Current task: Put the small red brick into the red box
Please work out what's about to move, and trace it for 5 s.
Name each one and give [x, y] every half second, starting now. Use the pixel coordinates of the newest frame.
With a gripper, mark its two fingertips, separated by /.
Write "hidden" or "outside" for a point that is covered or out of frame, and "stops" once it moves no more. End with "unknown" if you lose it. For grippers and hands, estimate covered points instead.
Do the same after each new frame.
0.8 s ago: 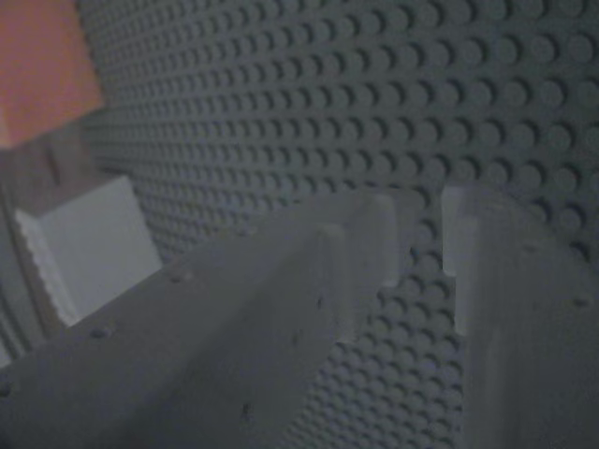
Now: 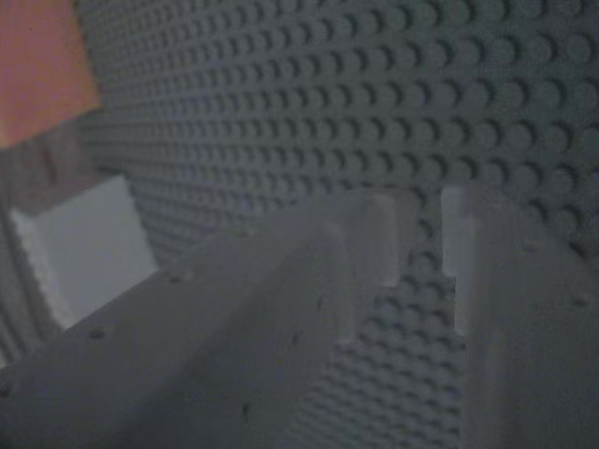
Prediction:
small red brick: hidden hidden [317, 173] [341, 179] [365, 186] [384, 192] [388, 193] [391, 194] hidden hidden hidden
robot gripper: [412, 213]/[446, 211] [372, 210]/[446, 210] [340, 208]/[446, 209] [337, 209]/[446, 209] [334, 210]/[447, 208] [332, 211]/[447, 208] [335, 210]/[447, 208] [339, 210]/[447, 208] [372, 211]/[447, 209] [405, 213]/[446, 209] [412, 213]/[446, 211]

